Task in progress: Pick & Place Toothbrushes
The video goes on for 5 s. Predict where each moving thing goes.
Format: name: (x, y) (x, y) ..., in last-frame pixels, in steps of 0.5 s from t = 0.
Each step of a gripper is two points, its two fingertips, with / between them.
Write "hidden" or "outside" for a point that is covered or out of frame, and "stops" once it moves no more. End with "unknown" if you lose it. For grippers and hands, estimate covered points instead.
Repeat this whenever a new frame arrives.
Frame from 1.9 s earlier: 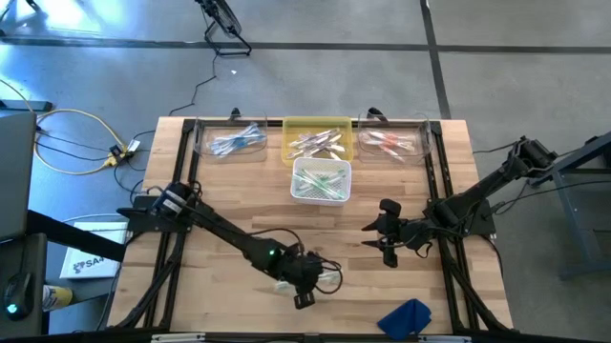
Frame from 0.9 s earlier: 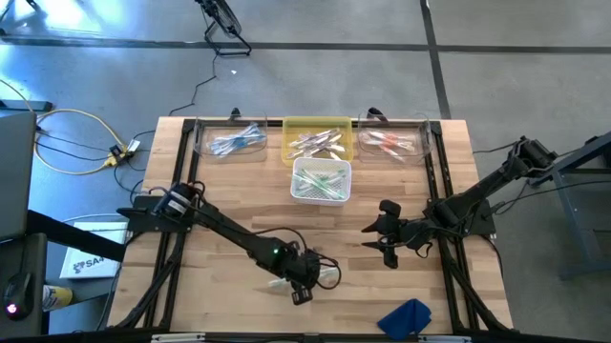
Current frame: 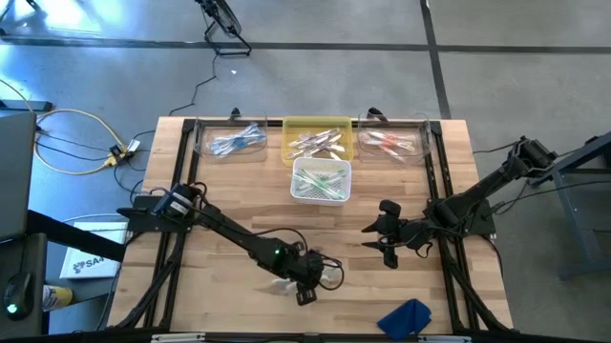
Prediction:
wrapped green toothbrush: (307, 283) (308, 283) (311, 281) (314, 278) hidden hidden hidden hidden (327, 182) stops
robot's left gripper: (312, 273)/(314, 282) (315, 274)/(316, 281) (316, 276)/(316, 277) (325, 279)/(325, 279) (333, 249)/(333, 249) (329, 191)/(329, 191) (331, 174)/(331, 174) (328, 175)/(329, 176) (327, 169)/(332, 177) (327, 169)/(332, 178) (329, 172)/(332, 182)
robot's right gripper: (362, 243)/(362, 232) (362, 243)/(362, 232) (362, 243)/(362, 232) (364, 248)/(363, 237) (368, 256)/(366, 244) stops

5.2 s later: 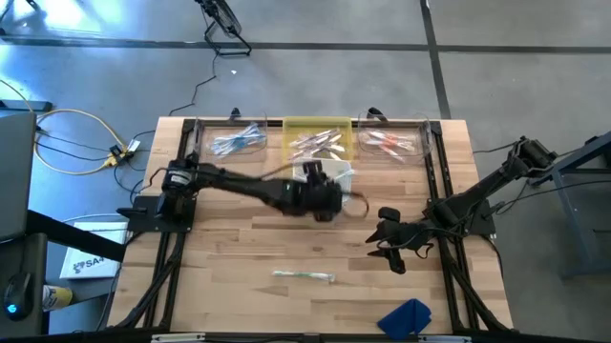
robot's left gripper: (329, 175)/(331, 186) (330, 226)/(328, 236) (329, 251)/(323, 260) (335, 262)/(330, 270) (338, 261)/(332, 270) (323, 250)/(320, 261) (315, 260)/(312, 272) (315, 262)/(312, 275) (314, 280)/(307, 292) (299, 272)/(294, 283) (297, 273)/(294, 284)

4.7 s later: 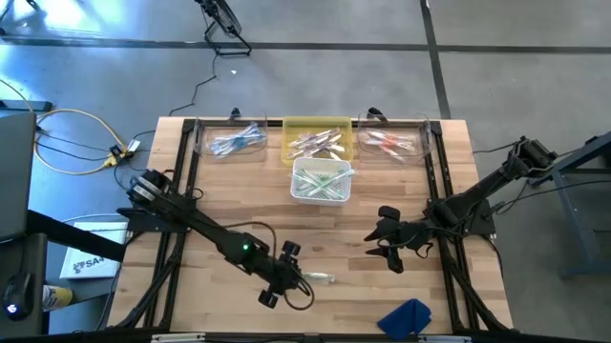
wrapped green toothbrush: (304, 275) (304, 275) (304, 275) (304, 275) (304, 277) (304, 279) (304, 277) (307, 264) (321, 232) (325, 193) (325, 181)
robot's left gripper: (299, 275)/(295, 286) (296, 271)/(293, 282) (295, 268)/(294, 279) (295, 271)/(293, 281) (295, 274)/(294, 279) (295, 276)/(294, 278) (294, 274)/(294, 276) (300, 265)/(299, 266) (313, 232)/(313, 233) (323, 194)/(323, 196) (320, 176)/(320, 178)

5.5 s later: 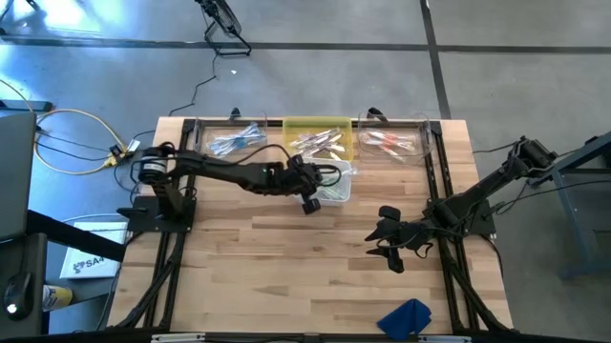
robot's left gripper: (319, 182)/(320, 183) (321, 182)/(321, 184) (320, 179)/(323, 187) (323, 186)/(324, 191) (327, 189)/(327, 190) (327, 189)/(327, 190) (335, 225)/(335, 226) (332, 241)/(331, 242) (330, 239)/(330, 240) (321, 233)/(321, 234) (298, 228)/(298, 229)
robot's right gripper: (367, 252)/(366, 241) (367, 251)/(366, 240) (367, 251)/(366, 240) (367, 251)/(366, 240) (367, 250)/(366, 239) (367, 250)/(366, 239) (364, 249)/(363, 238) (362, 246)/(360, 234) (389, 249)/(383, 236) (408, 243)/(400, 232) (415, 239)/(407, 227)

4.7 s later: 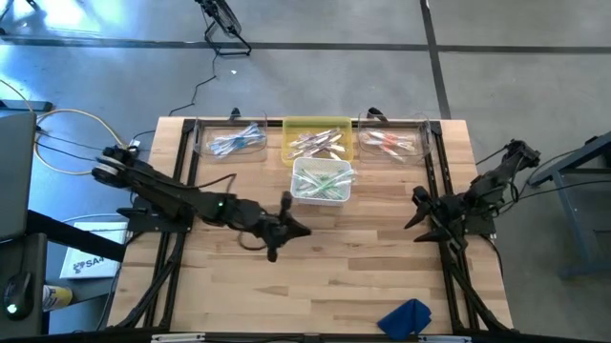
robot's left gripper: (313, 233)/(312, 234) (290, 226)/(290, 227) (279, 222)/(279, 223) (269, 219)/(268, 220) (254, 213)/(254, 214) (244, 210)/(244, 211) (243, 211)/(243, 212) (243, 211)/(243, 212) (243, 211)/(243, 212) (246, 205)/(246, 207) (247, 210)/(247, 211)
robot's right gripper: (413, 241)/(405, 229) (417, 237)/(409, 225) (422, 233)/(414, 221) (426, 230)/(417, 218) (427, 229)/(418, 218) (426, 229)/(417, 217) (430, 227)/(420, 216) (440, 240)/(428, 229) (432, 262)/(421, 252) (418, 261)/(408, 251) (412, 258)/(403, 248)

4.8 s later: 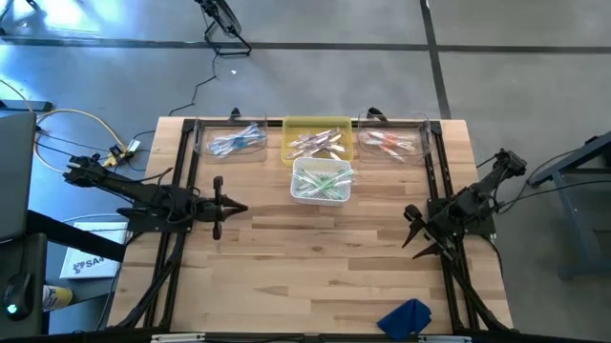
robot's left gripper: (248, 210)/(248, 211) (247, 199)/(247, 200) (247, 192)/(247, 193) stops

